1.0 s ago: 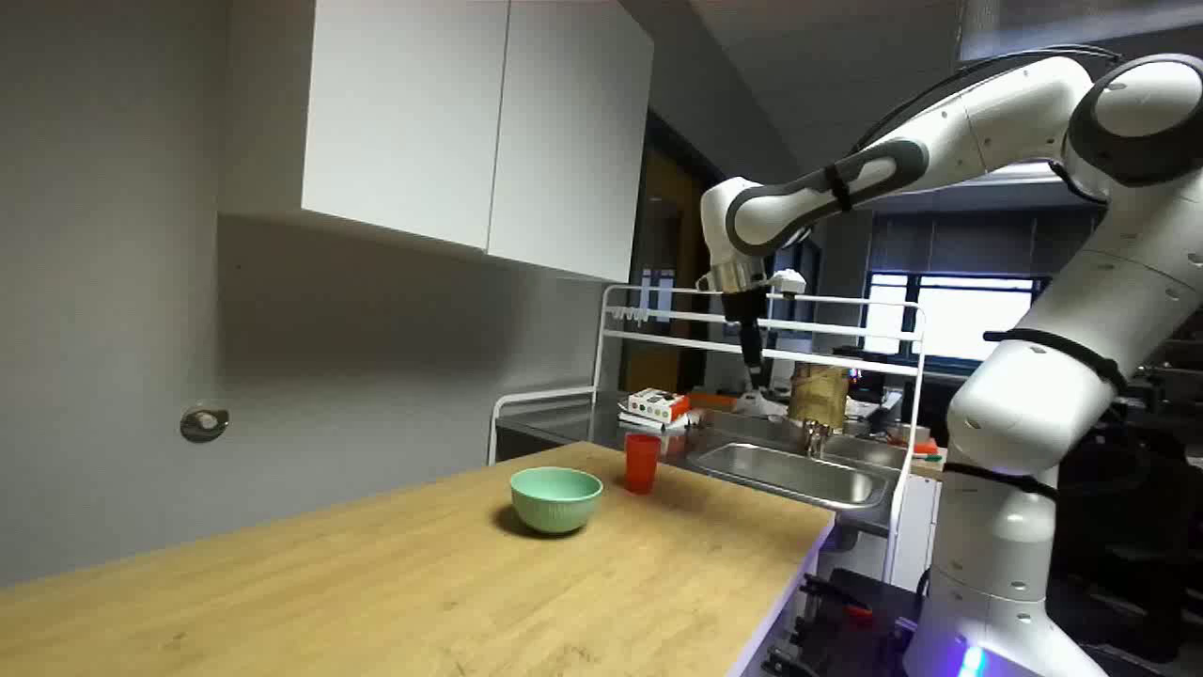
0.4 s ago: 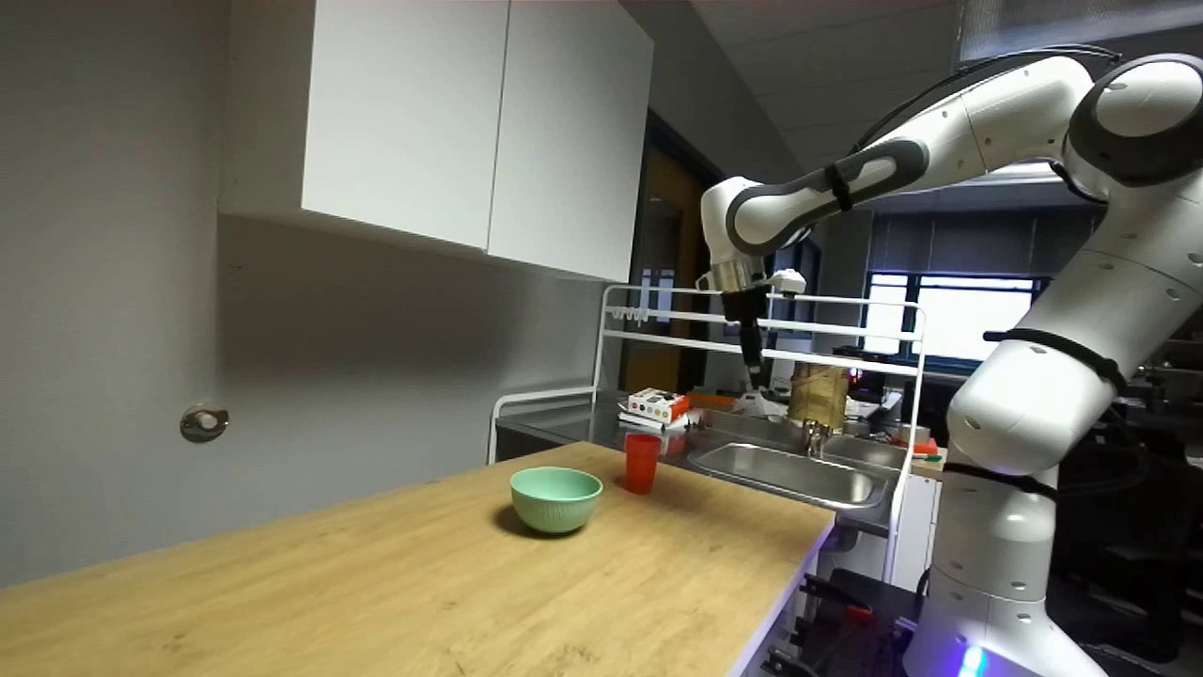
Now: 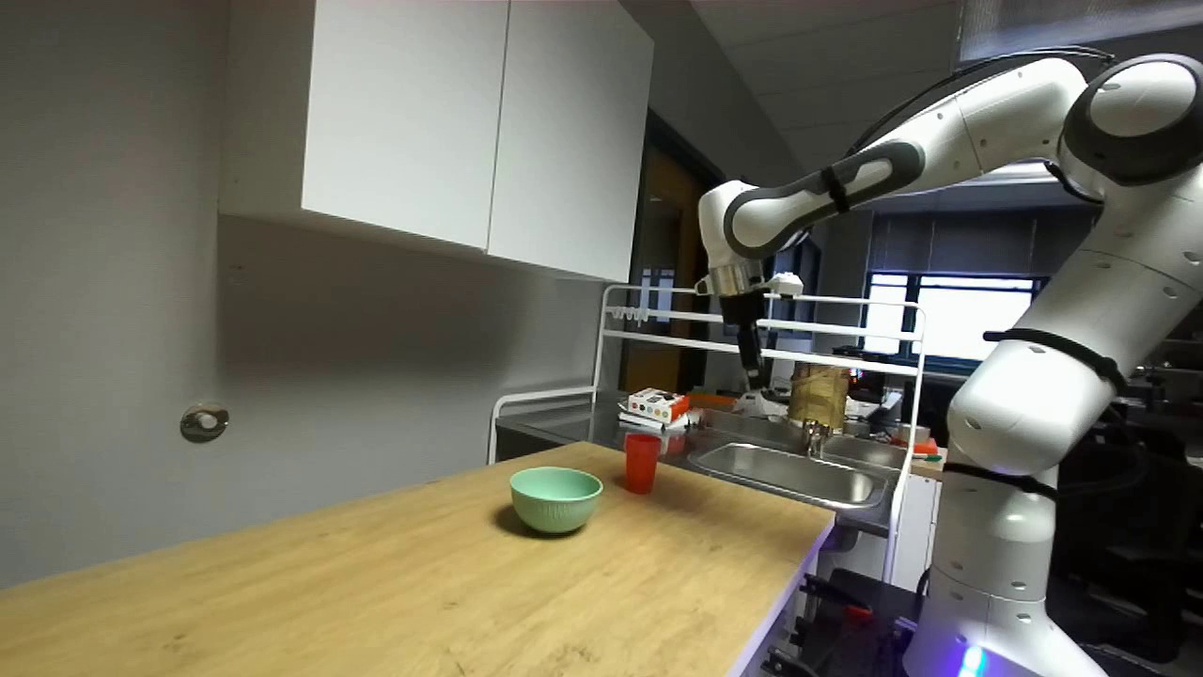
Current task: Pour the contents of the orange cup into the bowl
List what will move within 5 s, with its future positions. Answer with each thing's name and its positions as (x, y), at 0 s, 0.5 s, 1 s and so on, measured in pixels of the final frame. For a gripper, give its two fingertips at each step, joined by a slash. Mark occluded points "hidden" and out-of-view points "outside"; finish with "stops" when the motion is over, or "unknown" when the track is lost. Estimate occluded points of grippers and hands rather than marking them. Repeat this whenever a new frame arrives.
orange cup: (641, 463) (641, 463) (641, 463) (641, 463) (641, 463) (641, 462) (639, 455) (625, 433) (610, 425) (601, 430) (598, 437)
gripper: (759, 373)/(757, 387) (733, 389)/(725, 400) (698, 403)/(680, 410) (684, 419)/(661, 423) (676, 436)/(651, 438) (669, 454)/(653, 457) (655, 446)/(653, 447) (639, 416)/(637, 417) (619, 403)/(618, 405) (608, 404)/(607, 407) (604, 415)/(603, 418)

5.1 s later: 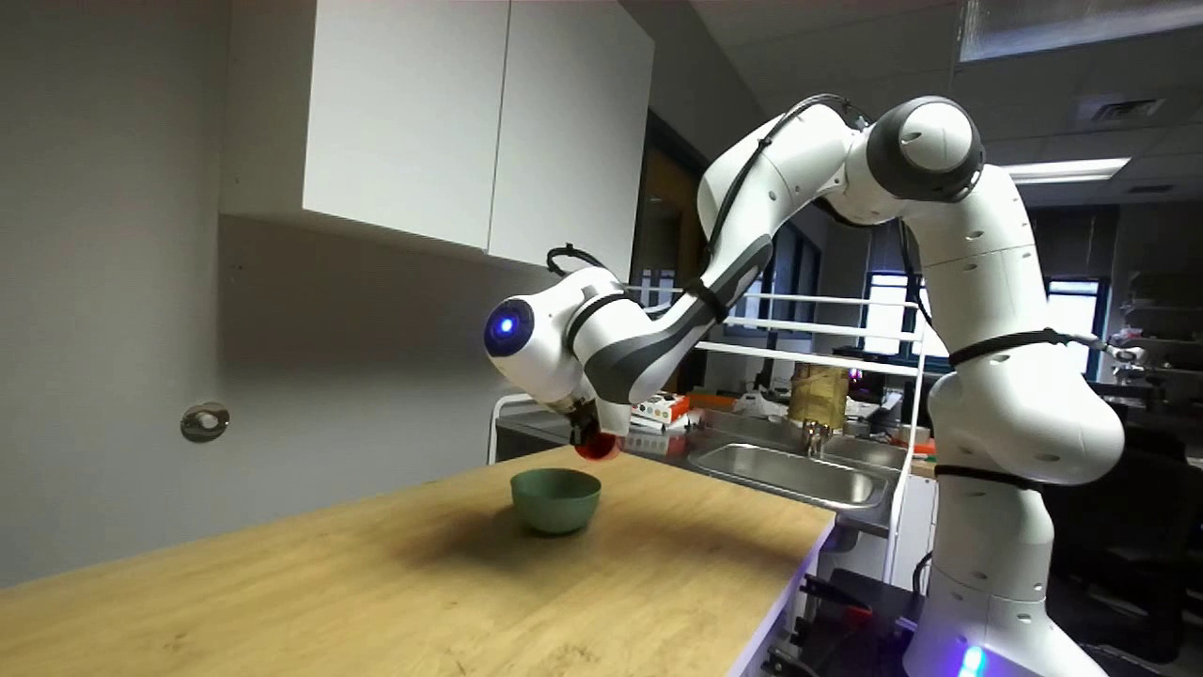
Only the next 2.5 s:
orange cup: (598, 438) (591, 439) (590, 434) hidden hidden (596, 385)
gripper: (602, 417)/(602, 420) (593, 415)/(593, 418) (597, 404)/(596, 407) (596, 400)/(595, 403) (597, 383)/(596, 386) (598, 371)/(597, 374)

